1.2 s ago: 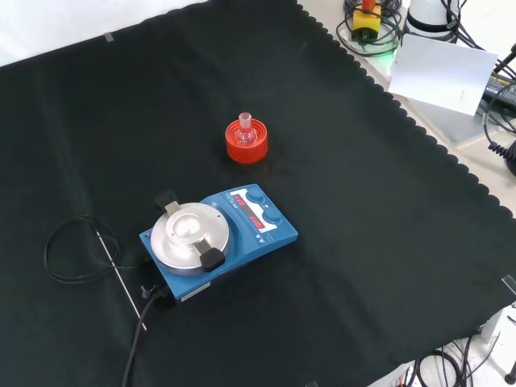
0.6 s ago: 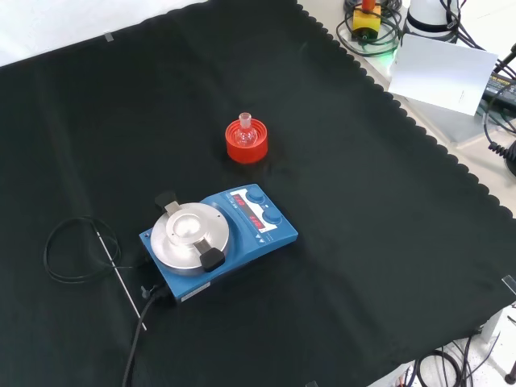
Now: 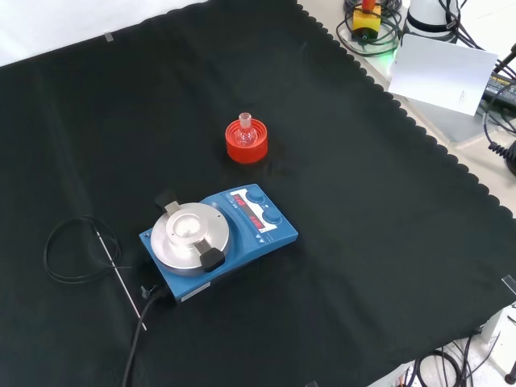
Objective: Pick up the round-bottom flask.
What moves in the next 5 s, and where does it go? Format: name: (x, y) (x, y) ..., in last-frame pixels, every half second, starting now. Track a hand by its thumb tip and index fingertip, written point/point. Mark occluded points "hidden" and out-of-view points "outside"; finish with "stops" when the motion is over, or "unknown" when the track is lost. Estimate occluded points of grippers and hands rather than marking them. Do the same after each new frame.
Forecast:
white robot hand: outside outside outside (253, 58)/(204, 42) (263, 90)/(215, 81) (267, 106)/(222, 100) (266, 119)/(225, 114) (262, 123)/(226, 118) (258, 125)/(226, 119) stops

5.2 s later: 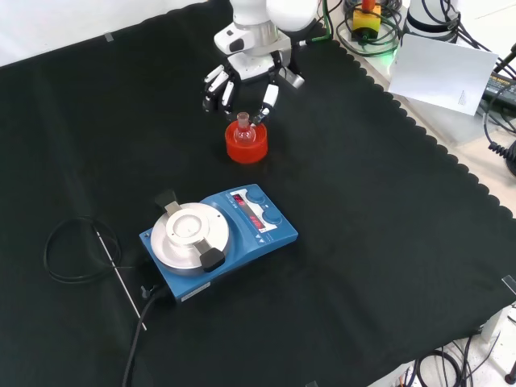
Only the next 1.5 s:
round-bottom glass flask: (244, 131) (241, 126) (242, 114) (244, 103)
white robot hand: (253, 124)/(231, 119) (252, 119)/(231, 114) (255, 109)/(233, 102) (257, 98)/(235, 91)

